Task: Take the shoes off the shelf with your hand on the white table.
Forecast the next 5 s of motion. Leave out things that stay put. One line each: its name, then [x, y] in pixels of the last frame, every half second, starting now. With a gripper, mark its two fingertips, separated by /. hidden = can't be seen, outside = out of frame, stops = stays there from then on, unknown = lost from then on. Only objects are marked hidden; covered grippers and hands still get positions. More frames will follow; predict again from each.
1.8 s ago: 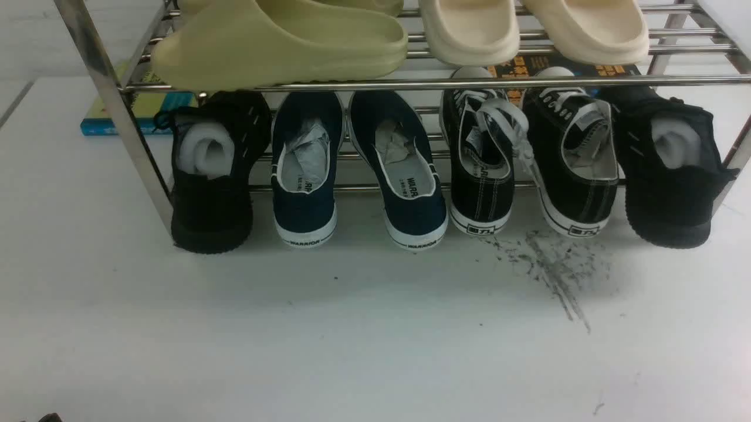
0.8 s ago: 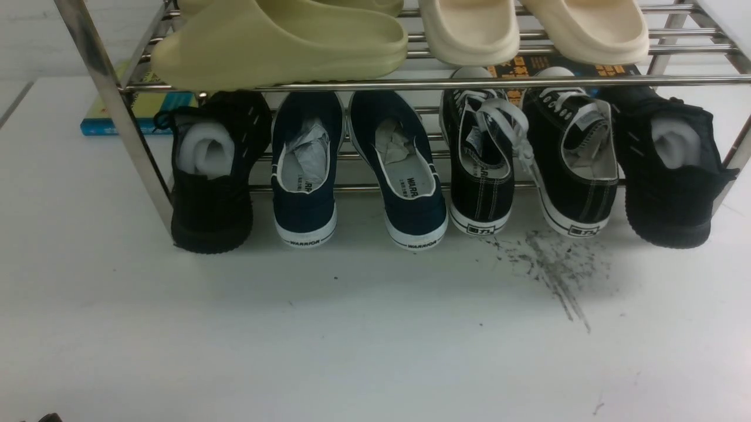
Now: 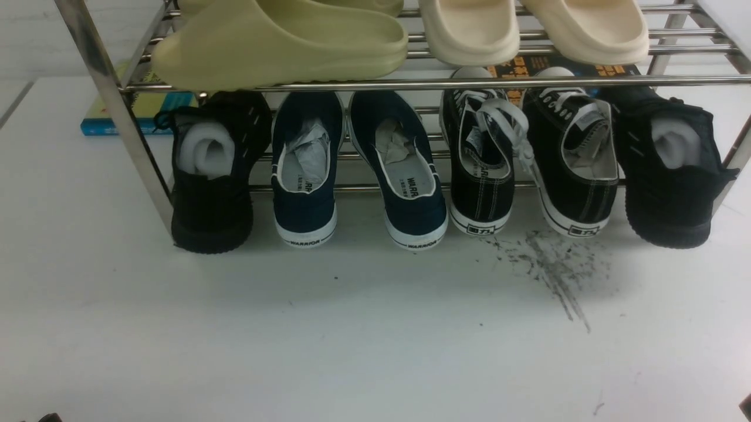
black canvas sneaker with white laces: [569, 152] [569, 152] [569, 152] [569, 152] [569, 152] [581, 154] [629, 162] [676, 178] [681, 183] [656, 144] [639, 154]
black knit shoe: [667, 162] [667, 162] [667, 162] [667, 162] [667, 162] [667, 162] [670, 172] [679, 196] [683, 208] [685, 185] [682, 180]
robot's right gripper: outside outside outside [632, 261]/[634, 260] [564, 160]/[589, 156] [547, 182]/[560, 180] [621, 161]/[623, 161] [662, 160]/[665, 159] [677, 157]/[681, 156] [626, 132]/[629, 132] [580, 105]/[583, 105]

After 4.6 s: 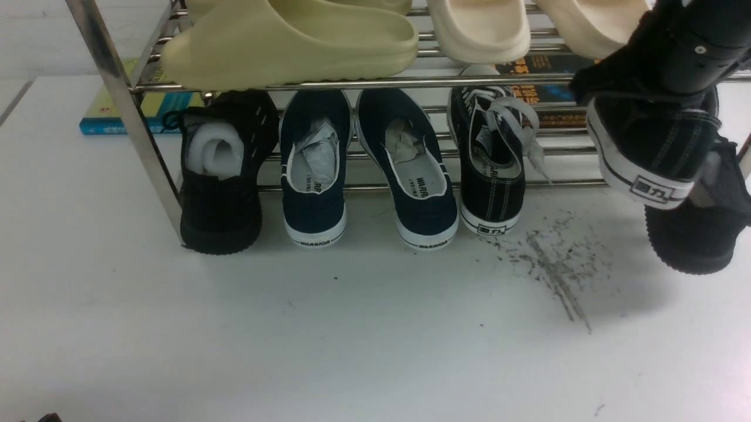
black canvas sneaker with white laces: [649, 134] [636, 159] [624, 185] [611, 211] [585, 303] [549, 366] [495, 346] [481, 350] stops
robot's right gripper: [614, 123]/[617, 123] [576, 103]/[579, 103] [566, 152]/[570, 152] [585, 199]/[589, 198] [671, 268]/[676, 267] [532, 398]/[538, 395] [449, 397]/[455, 395] [426, 392]/[448, 384] [499, 383]/[549, 357] [727, 292]/[727, 292] [642, 279]/[644, 279]

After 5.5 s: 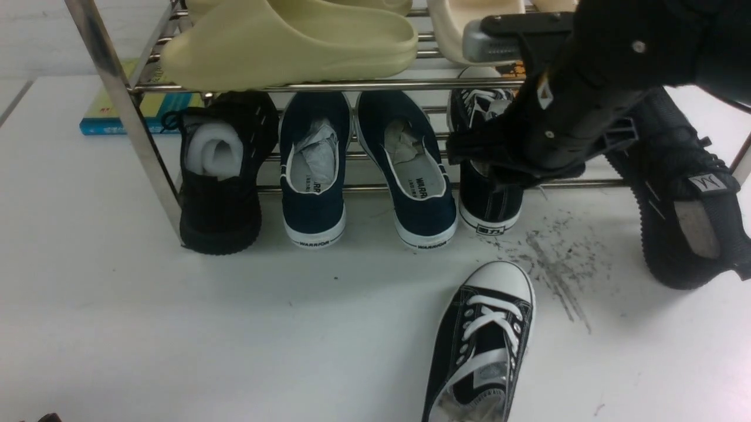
black canvas sneaker with white laces: [479, 351] [479, 351] [479, 351] [479, 351] [479, 351] [479, 351] [491, 350] [501, 350] stops
black canvas sneaker with white laces: [488, 151] [488, 151] [488, 151] [518, 162] [593, 184] [661, 307] [632, 342] [616, 355] [606, 339] [588, 335] [584, 333]
robot's right gripper: [491, 182]/[519, 180] [461, 156]/[493, 156] [462, 168]/[489, 165] [509, 169]/[511, 168] [578, 171]/[580, 171] [653, 296]/[655, 296] [613, 403]/[616, 403] [634, 367]/[637, 367] [609, 374]/[612, 372] [590, 381]/[598, 378] [621, 397]/[662, 376]

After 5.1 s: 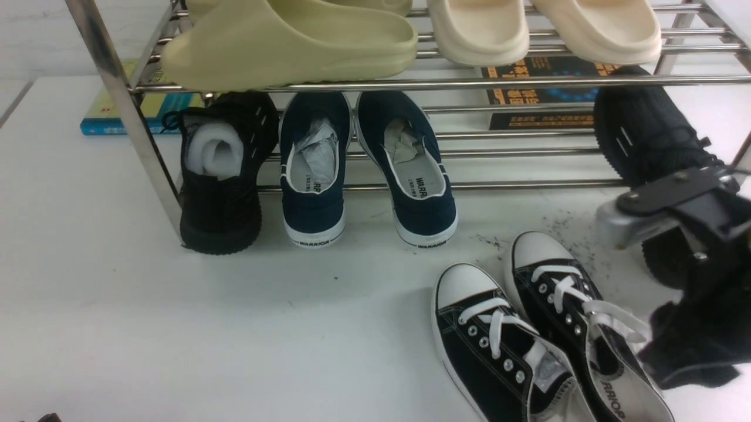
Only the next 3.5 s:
robot's right gripper: [648, 381]/[680, 363] [741, 351]/[741, 351] [726, 368]/[726, 368] [750, 376]/[750, 375] outside outside stops

